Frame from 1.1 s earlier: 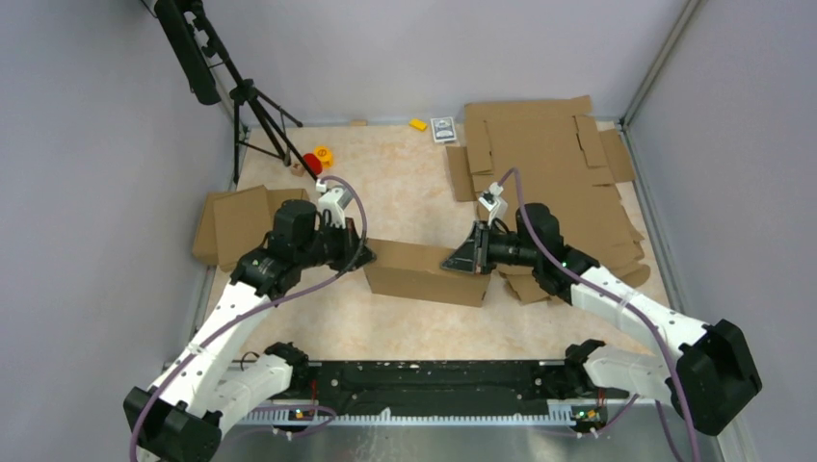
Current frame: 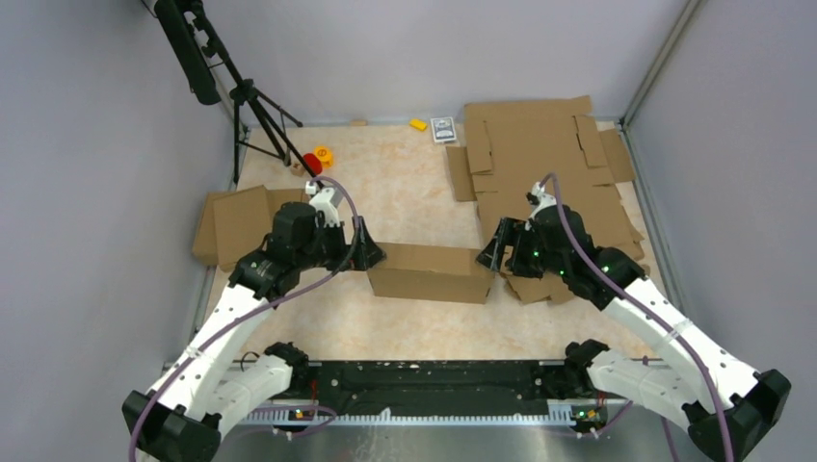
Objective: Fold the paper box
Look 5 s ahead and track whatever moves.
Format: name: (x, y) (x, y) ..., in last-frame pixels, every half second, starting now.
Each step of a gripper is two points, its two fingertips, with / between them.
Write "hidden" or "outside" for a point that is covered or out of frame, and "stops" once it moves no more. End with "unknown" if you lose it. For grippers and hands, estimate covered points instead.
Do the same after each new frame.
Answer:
folded brown cardboard box: (430, 272) (423, 254) (414, 249) (410, 261) (411, 267) (407, 260) (356, 236) (293, 217) (269, 224) (244, 231) (234, 226)
robot's left gripper: (354, 253)/(384, 254) (364, 249)/(382, 248) (351, 234)/(381, 238) (337, 264)/(366, 254) (348, 272)/(378, 261) (358, 274)/(373, 270) (308, 235)/(325, 229) (210, 229)/(228, 217) (199, 227)/(232, 205) (192, 222)/(198, 209) (211, 294)/(211, 294)
robot's right gripper: (478, 258)/(505, 262) (471, 249)/(482, 251) (451, 223)/(472, 216) (467, 257)/(494, 252) (459, 273)/(485, 279) (454, 272)/(464, 274) (411, 243)/(419, 244) (321, 208)/(328, 208) (263, 220)/(277, 217) (284, 233)/(302, 227) (323, 215)/(340, 209)

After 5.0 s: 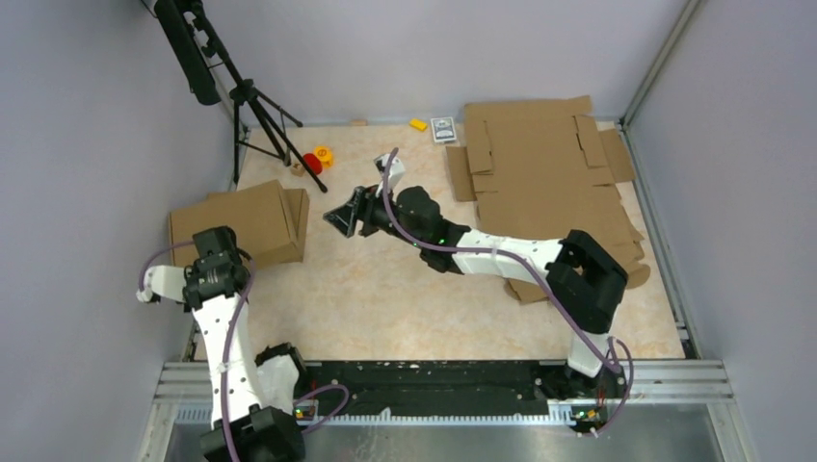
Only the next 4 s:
folded brown cardboard box: (234, 226) (240, 222) (245, 215) (245, 200) (246, 198) (236, 192) (225, 178) (223, 169) (223, 168)
robot's left gripper: (212, 297)/(212, 297) (212, 284)/(212, 284) (219, 256)/(219, 256) (276, 210)/(306, 193) (334, 228)/(364, 225) (313, 216)/(348, 214) (287, 207)/(320, 204) (285, 216)/(318, 214) (285, 217)/(319, 215)
robot's right gripper: (325, 214)/(343, 208) (346, 216)/(363, 208) (381, 220)/(398, 210) (475, 208)/(495, 204) (530, 218)/(551, 219) (546, 218)/(572, 220) (545, 226)/(578, 228) (545, 219)/(581, 221) (546, 217)/(582, 220)

